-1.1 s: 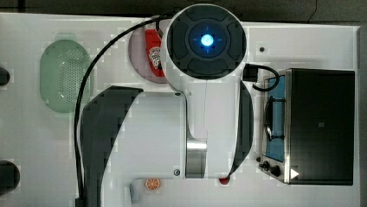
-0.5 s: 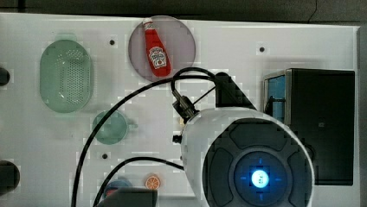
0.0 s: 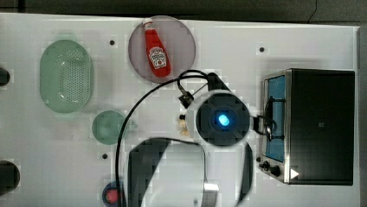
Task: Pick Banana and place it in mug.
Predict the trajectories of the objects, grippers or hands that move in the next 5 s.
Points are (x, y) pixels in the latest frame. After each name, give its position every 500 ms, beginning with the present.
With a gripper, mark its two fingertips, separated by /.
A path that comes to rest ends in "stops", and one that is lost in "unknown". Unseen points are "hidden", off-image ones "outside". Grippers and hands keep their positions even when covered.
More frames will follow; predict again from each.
peeled yellow banana: (188, 126) (188, 126) (188, 126) (188, 126) hidden hidden hidden hidden hidden (103, 146) (109, 140)
gripper: (209, 131)/(188, 106) (202, 143)/(185, 124) (201, 132)/(185, 115) (200, 133)/(185, 117) (192, 124)/(184, 116) (194, 129)/(186, 121) (198, 126)/(189, 116) (199, 130)/(186, 117) (138, 137)/(125, 125) (79, 153)/(68, 143) (99, 139)/(90, 128)

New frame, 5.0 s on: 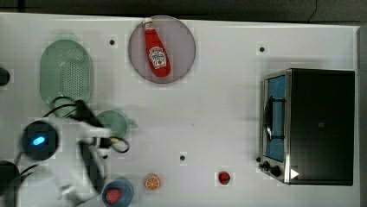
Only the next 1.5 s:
gripper: (95, 141)/(86, 129) (121, 145)/(111, 128) (116, 140)/(102, 118) (132, 136)/(116, 107)

